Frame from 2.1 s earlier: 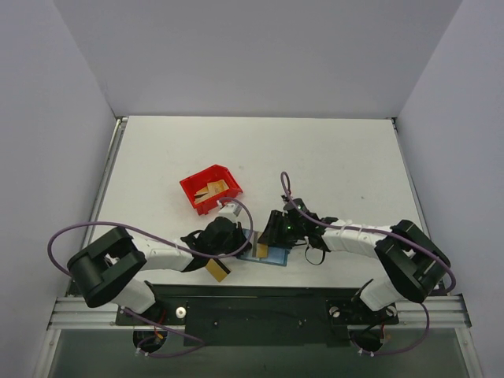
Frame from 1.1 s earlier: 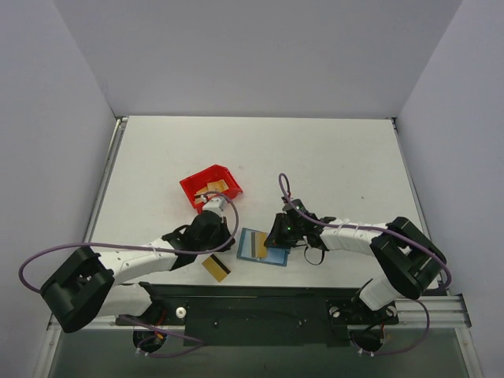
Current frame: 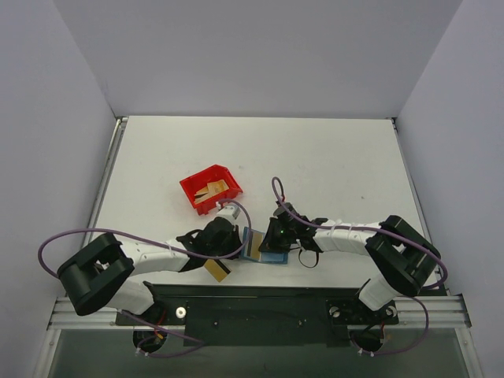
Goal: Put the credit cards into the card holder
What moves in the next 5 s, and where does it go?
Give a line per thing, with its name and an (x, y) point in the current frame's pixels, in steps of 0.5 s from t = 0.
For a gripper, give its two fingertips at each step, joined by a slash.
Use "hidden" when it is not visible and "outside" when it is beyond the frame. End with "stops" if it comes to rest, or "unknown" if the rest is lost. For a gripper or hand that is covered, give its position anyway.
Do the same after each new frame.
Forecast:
blue card holder: (265, 246) (264, 247) (262, 247) (260, 246) (260, 246) (260, 246) (265, 246) (274, 244) stops
gold card with black stripe: (255, 245) (254, 245) (252, 245) (251, 245) (250, 245) (250, 244) (255, 245) (266, 244) stops
robot's left gripper: (244, 249)/(244, 249) (242, 249)/(242, 249) (229, 234)/(229, 234) (237, 240)/(237, 240) (238, 241)/(238, 241) (238, 240)/(238, 240) (240, 242)/(240, 242) (237, 251)/(237, 251) (216, 241)/(216, 241) (204, 248)/(206, 248) (209, 250)/(210, 250)
robot's right gripper: (259, 249)/(261, 249) (259, 249)/(261, 249) (258, 248)/(260, 249) (256, 248)/(258, 248) (256, 248)/(258, 248) (254, 247)/(256, 248) (258, 246)/(263, 247) (270, 239)/(277, 240) (269, 239)/(276, 238) (266, 243)/(273, 242) (266, 242)/(273, 242)

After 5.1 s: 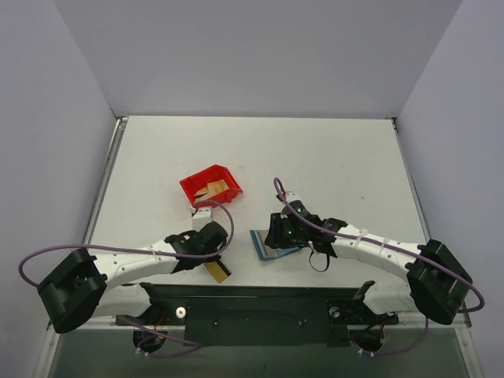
gold card with black stripe: (217, 269) (219, 274) (221, 278) (221, 280) (221, 280) (221, 280) (221, 280) (220, 280) (220, 280) (219, 281) (219, 275)
robot's left gripper: (213, 252)/(213, 252) (219, 256)/(219, 256) (223, 261)/(223, 261) (219, 261)/(219, 261) (197, 239)/(216, 236) (207, 247)/(208, 247) (213, 253)/(213, 253) (215, 259)/(215, 259) (218, 264)/(218, 264) (214, 265)/(214, 265) (213, 265)/(213, 265)
robot's right gripper: (266, 242)/(273, 241) (266, 242)/(273, 241) (266, 242)/(273, 241) (266, 241)/(274, 241) (260, 243)/(268, 241) (235, 279)/(243, 277) (228, 287)/(235, 287) (229, 291)/(236, 292) (226, 291)/(233, 293) (224, 291)/(229, 292) (226, 287)/(228, 288)

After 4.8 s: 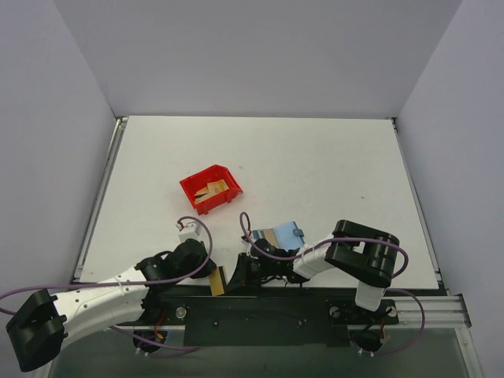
gold card with black stripe: (218, 281) (221, 263) (226, 242) (229, 228) (232, 219) (235, 221) (239, 224) (241, 225) (240, 224) (275, 205) (285, 215)
robot's left gripper: (214, 265)/(214, 265) (208, 241)/(218, 240) (200, 219)/(213, 217) (214, 216)/(225, 217) (224, 218)/(230, 220) (234, 217)/(234, 217) (236, 221)/(236, 221) (238, 222)/(238, 222) (237, 221)/(238, 222) (233, 220)/(242, 222) (264, 223)/(264, 223)
robot's right gripper: (226, 288)/(228, 288) (226, 278)/(228, 278) (238, 239)/(240, 239) (243, 232)/(243, 232) (242, 231)/(242, 231) (243, 233)/(244, 233) (246, 228)/(248, 225) (245, 225)/(247, 223) (245, 223)/(245, 223) (276, 205)/(277, 205) (294, 228)/(296, 228)

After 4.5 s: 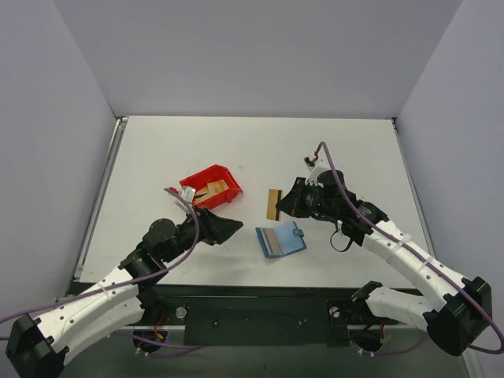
blue card holder: (281, 240) (282, 240) (282, 240) (282, 241) (276, 242) (273, 241) (273, 241) (274, 242) (274, 242) (273, 242) (268, 244)
gold card with black stripe: (272, 242) (273, 242) (273, 242) (273, 243) (267, 243) (263, 240) (264, 240) (265, 241) (264, 241) (262, 241) (257, 245)
gold card with black stripe: (275, 205) (285, 215) (295, 225) (303, 235) (298, 241) (293, 247) (294, 245) (295, 245) (294, 245) (294, 244) (298, 239)
robot's left gripper: (234, 220)/(242, 222) (265, 223)/(265, 223) (287, 235)/(287, 235) (283, 241)/(283, 241) (276, 247)/(276, 247) (264, 242)/(264, 242) (278, 240)/(278, 240) (284, 243)/(284, 243) (283, 242)/(283, 242) (272, 240)/(272, 240) (265, 243)/(265, 243)
robot's right gripper: (276, 205)/(278, 205) (293, 228)/(296, 228) (299, 232)/(301, 232) (304, 233)/(306, 233) (298, 239)/(300, 239) (290, 245)/(292, 245) (295, 243)/(297, 243) (296, 243)/(298, 243) (297, 243)/(299, 243) (297, 242)/(299, 243) (298, 239)/(300, 239)

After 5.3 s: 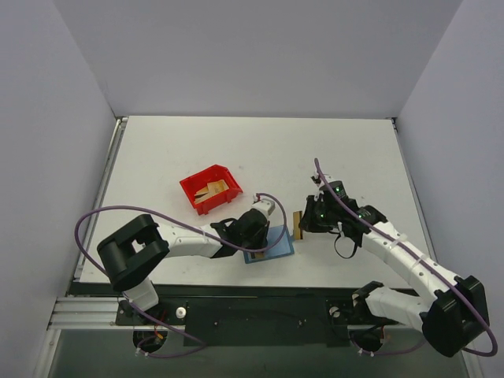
gold card with black stripe: (298, 225) (283, 230) (277, 228) (277, 228) (274, 229) (271, 231) (269, 233) (257, 239) (251, 244) (256, 241) (264, 243)
robot's left gripper: (264, 243)/(264, 243) (265, 244)/(265, 244) (265, 244)/(265, 244) (265, 244)/(265, 244) (265, 244)/(265, 244) (261, 243)/(261, 243) (259, 236)/(259, 236) (244, 222)/(244, 222) (240, 234)/(240, 234) (247, 239)/(247, 239) (247, 239)/(247, 239)
robot's right gripper: (299, 225)/(302, 225) (285, 229)/(286, 229) (279, 227)/(281, 227) (280, 226)/(282, 226) (274, 230)/(276, 229) (273, 231)/(274, 230) (271, 232)/(272, 232) (261, 238)/(263, 238) (254, 242)/(255, 242) (258, 238)/(260, 238) (265, 241)/(267, 241)

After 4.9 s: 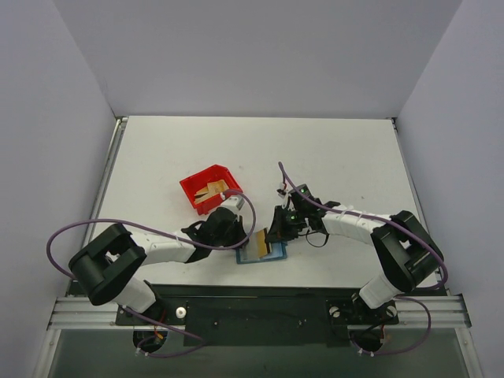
gold card with black stripe: (264, 243) (263, 245) (260, 246) (259, 246) (258, 246) (256, 246) (251, 247) (247, 250) (244, 250) stops
robot's left gripper: (247, 239)/(247, 239) (245, 241)/(245, 241) (243, 242)/(243, 242) (236, 244)/(236, 244) (231, 250)/(231, 250) stops
robot's right gripper: (265, 240)/(267, 241) (265, 243)/(267, 244) (263, 244)/(265, 245) (260, 246)/(262, 246) (260, 246)/(261, 246) (258, 246)/(260, 246) (255, 246)/(256, 247) (250, 249)/(251, 249) (247, 248)/(248, 249) stops

